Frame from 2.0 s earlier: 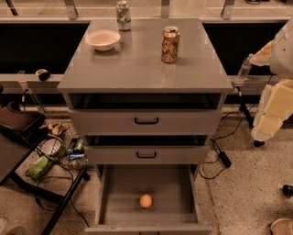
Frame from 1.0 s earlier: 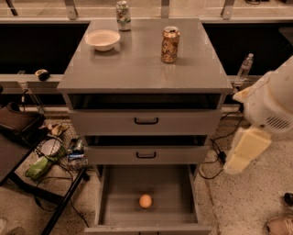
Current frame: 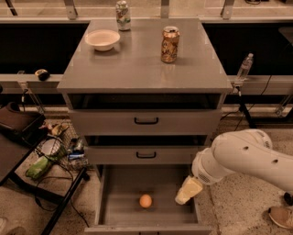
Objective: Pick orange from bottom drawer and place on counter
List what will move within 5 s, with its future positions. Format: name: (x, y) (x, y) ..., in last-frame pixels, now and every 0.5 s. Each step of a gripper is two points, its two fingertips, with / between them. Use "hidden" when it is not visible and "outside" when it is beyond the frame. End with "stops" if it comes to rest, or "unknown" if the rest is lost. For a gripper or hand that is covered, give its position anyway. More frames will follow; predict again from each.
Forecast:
white robot gripper with yellowish fingers: (179, 201)/(193, 158) (173, 203)/(191, 160) (166, 206)/(186, 166) (157, 205)/(178, 171) (154, 203)/(173, 171) (154, 205)/(172, 174) (155, 210)/(170, 180) (153, 218)/(164, 188) (156, 216)/(166, 187) (149, 218)/(158, 186) (144, 220)/(152, 188)

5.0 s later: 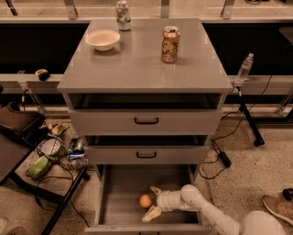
orange: (146, 201) (146, 201) (146, 201) (145, 199) (145, 198) (147, 195) (152, 189) (165, 174) (178, 158) (177, 152) (175, 134)
white robot gripper with yellowish fingers: (144, 220)/(152, 188) (143, 218)/(149, 186) (140, 210)/(145, 188) (140, 206)/(143, 190) (141, 205)/(143, 190) (142, 202)/(144, 187) (147, 197)/(148, 181) (159, 181)/(161, 166) (171, 165)/(174, 151) (169, 158)/(174, 144) (167, 141)/(173, 125)

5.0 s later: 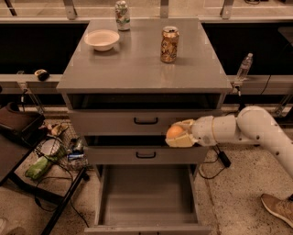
orange: (175, 134) (172, 102) (155, 74) (137, 57) (123, 59) (115, 60) (115, 60) (114, 63) (113, 67) (113, 71) (112, 71)
white robot gripper with yellowish fingers: (167, 141)/(173, 125) (162, 110)/(170, 94) (145, 81)/(153, 65) (127, 63)/(135, 49) (114, 65)/(122, 50) (105, 67)/(114, 51) (106, 67)/(114, 51) (104, 70)/(116, 49) (103, 74)/(119, 45) (101, 68)/(120, 32) (118, 45)/(136, 11)

